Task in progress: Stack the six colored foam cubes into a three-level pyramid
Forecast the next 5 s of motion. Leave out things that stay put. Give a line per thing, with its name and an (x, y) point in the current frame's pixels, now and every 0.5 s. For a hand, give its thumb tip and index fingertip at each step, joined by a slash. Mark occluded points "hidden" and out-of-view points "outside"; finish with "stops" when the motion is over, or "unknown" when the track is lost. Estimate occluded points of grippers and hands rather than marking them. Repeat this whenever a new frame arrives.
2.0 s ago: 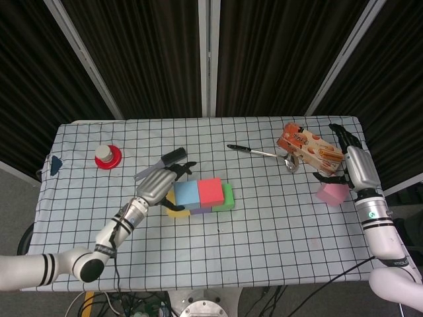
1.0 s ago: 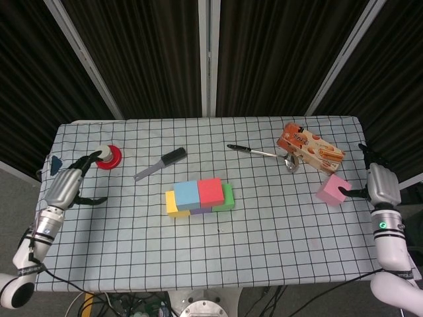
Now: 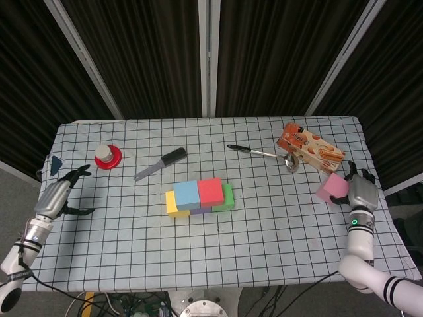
pink foam cube: (333, 189) (321, 180) (278, 160) (225, 179) (208, 180) (201, 182) (200, 183) (198, 184) (197, 186) stops
left hand: (94, 209)/(89, 166) (92, 210)/(87, 165) (90, 209)/(82, 164) (87, 212)/(76, 168) (87, 215)/(77, 170) (87, 217)/(78, 172) stops
right hand: (330, 197)/(350, 161) (320, 188)/(336, 149) (281, 173)/(279, 125) (231, 189)/(207, 147) (214, 191)/(191, 147) (206, 194)/(185, 150) (204, 195)/(186, 150) (202, 195)/(186, 149) (200, 197)/(186, 151) stops

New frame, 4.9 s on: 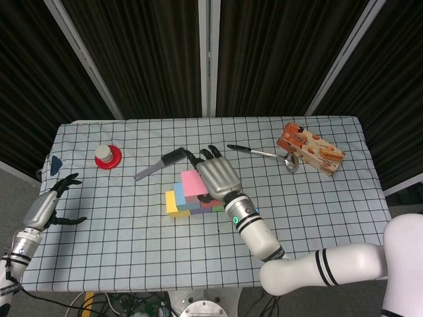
right hand: (198, 196)/(184, 151) (198, 197)/(185, 151) (199, 197)/(186, 151) (198, 197)/(186, 151) (198, 197)/(186, 152) (199, 197)/(187, 153) (201, 199)/(188, 155) (213, 193)/(202, 147) (252, 185)/(249, 142) (247, 195)/(241, 156) (237, 197)/(230, 157)

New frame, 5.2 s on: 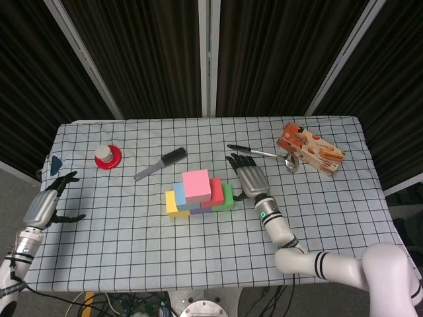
right hand: (233, 197)/(226, 157) (231, 196)/(224, 155) (231, 192)/(225, 149) (220, 192)/(215, 149) (220, 192)/(214, 150) (220, 191)/(215, 148) (222, 183)/(219, 136) (218, 178)/(214, 129) (212, 179)/(207, 129) (202, 190)/(193, 139) (195, 200)/(182, 150)

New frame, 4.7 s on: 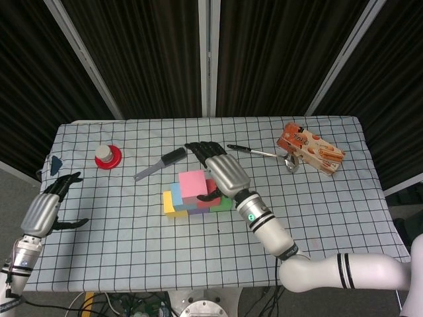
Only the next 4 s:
right hand: (197, 197)/(185, 145) (194, 202)/(180, 152) (192, 202)/(179, 152) (191, 199)/(180, 151) (192, 199)/(182, 151) (191, 198)/(182, 151) (191, 198)/(183, 151) (193, 202)/(183, 154) (213, 199)/(199, 149)

